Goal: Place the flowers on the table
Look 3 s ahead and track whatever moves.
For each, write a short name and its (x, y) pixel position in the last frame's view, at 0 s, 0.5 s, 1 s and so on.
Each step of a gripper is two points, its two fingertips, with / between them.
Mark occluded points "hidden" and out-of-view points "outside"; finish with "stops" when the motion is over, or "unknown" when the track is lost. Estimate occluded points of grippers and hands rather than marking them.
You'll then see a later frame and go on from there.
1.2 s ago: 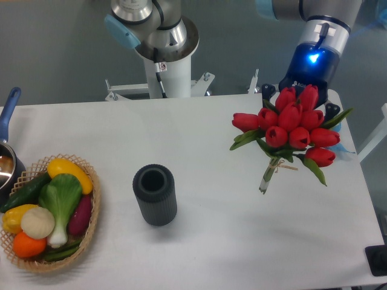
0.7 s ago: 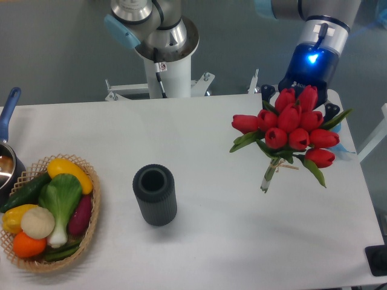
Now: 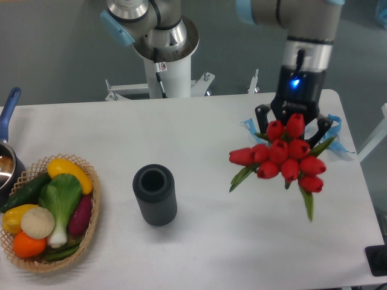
red tulip bouquet: (283, 158) (270, 182) (262, 200) (260, 212) (257, 224) (256, 230) (256, 230)
gripper: (294, 164)/(274, 159) (284, 175)/(267, 170) (275, 203)/(263, 196) (267, 221)/(255, 213) (279, 224)/(249, 205) (326, 188)/(289, 171) (342, 142)/(309, 121)

